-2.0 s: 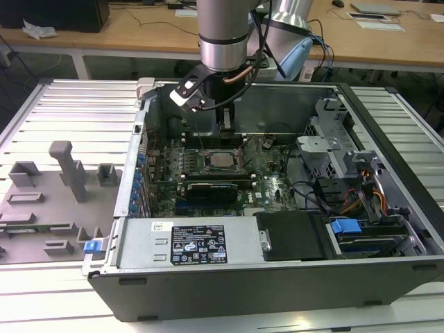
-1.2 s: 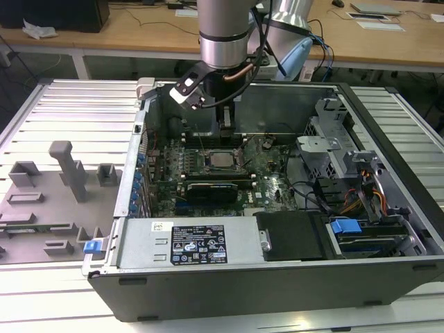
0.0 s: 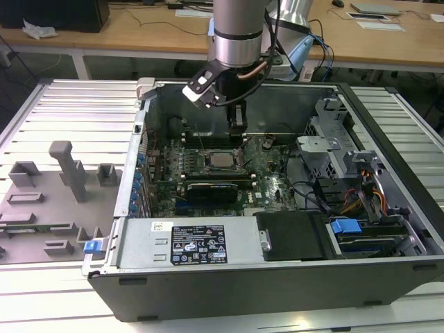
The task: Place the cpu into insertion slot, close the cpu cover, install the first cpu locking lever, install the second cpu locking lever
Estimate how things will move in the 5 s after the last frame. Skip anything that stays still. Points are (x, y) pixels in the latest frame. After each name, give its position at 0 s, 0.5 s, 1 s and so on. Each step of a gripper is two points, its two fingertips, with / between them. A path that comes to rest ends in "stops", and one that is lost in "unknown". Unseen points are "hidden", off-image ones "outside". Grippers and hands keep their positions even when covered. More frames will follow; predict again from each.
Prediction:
gripper: (234, 142)/(234, 142) (235, 140)/(235, 140) (245, 140)/(245, 140) (251, 140)/(251, 140) (257, 140)/(257, 140) (263, 140)/(263, 140) (267, 141)/(266, 141) (265, 145)/(265, 145) (265, 146)/(265, 146) (261, 146)/(261, 146) (254, 146)/(254, 146)

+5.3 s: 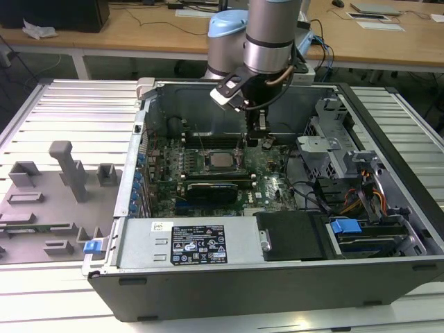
metal CPU socket cover: (237, 151) (234, 152) (231, 154) (227, 156) (224, 158) stops
metal CPU locking lever: (243, 155) (240, 159) (236, 163) (233, 166) (229, 170) stops
gripper: (250, 146)/(250, 146) (243, 146)/(243, 146) (234, 146)/(234, 146) (232, 148)/(232, 148) (230, 150)/(230, 150) (226, 152)/(226, 152) (224, 155)/(223, 155) (223, 155)/(223, 155) (224, 157)/(224, 156) stops

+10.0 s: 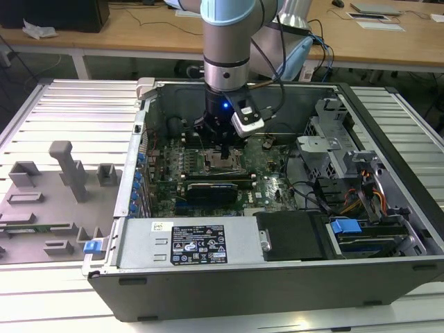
gripper: (225, 157)/(225, 157) (225, 158)/(224, 158) (220, 158)/(220, 158) (214, 159)/(213, 159) (211, 160)/(211, 160) (210, 161)/(210, 161) (210, 161)/(210, 161) (210, 159)/(210, 159) (213, 159)/(213, 159) (222, 159)/(221, 159) (223, 158)/(223, 158)

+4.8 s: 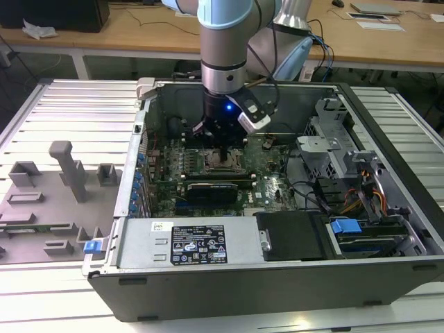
gripper: (223, 159)/(223, 159) (223, 155)/(223, 155) (224, 151)/(224, 151) (224, 151)/(224, 151) (224, 151)/(224, 151) (224, 151)/(224, 151) (224, 151)/(223, 151) (215, 151)/(215, 151) (208, 151)/(208, 151) (199, 151)/(199, 151) (197, 150)/(197, 150)

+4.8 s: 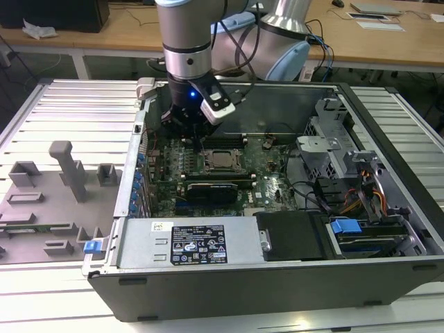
metal CPU locking lever: (201, 139) (201, 139) (201, 139) (201, 139) (201, 139) (201, 139) (201, 139) (204, 140) (208, 141) (212, 142) (215, 143)
gripper: (197, 151)/(197, 151) (197, 148)/(197, 148) (197, 146)/(197, 146) (194, 142)/(194, 142) (193, 137)/(192, 137) (192, 132)/(191, 132) (193, 132)/(193, 132) (199, 132)/(199, 132) (207, 132)/(207, 133) (214, 133)/(214, 133) (218, 133)/(218, 133)

